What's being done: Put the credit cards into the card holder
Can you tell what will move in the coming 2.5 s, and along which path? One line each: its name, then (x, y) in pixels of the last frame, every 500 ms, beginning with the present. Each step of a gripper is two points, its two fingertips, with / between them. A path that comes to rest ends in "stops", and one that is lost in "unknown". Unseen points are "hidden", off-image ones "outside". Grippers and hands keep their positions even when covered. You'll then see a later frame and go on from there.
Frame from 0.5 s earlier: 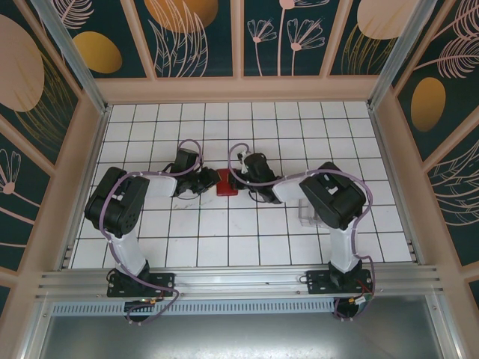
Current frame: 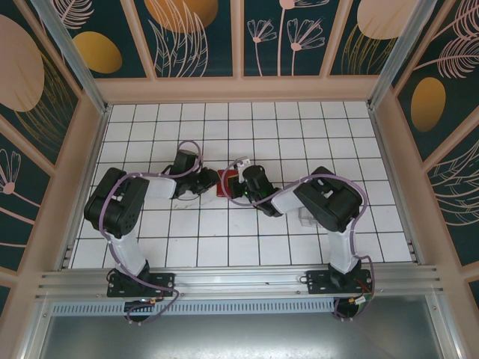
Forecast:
robot's left gripper: (216, 182)/(219, 180) (193, 175)/(201, 169) (157, 149)/(178, 138) (140, 167)/(168, 166) (137, 162)/(164, 162) (127, 164)/(154, 160)
robot's right gripper: (230, 180)/(230, 180) (228, 181)/(232, 179) (245, 139)/(271, 133) (320, 155)/(348, 159) (331, 166)/(356, 172) (323, 160)/(348, 163)

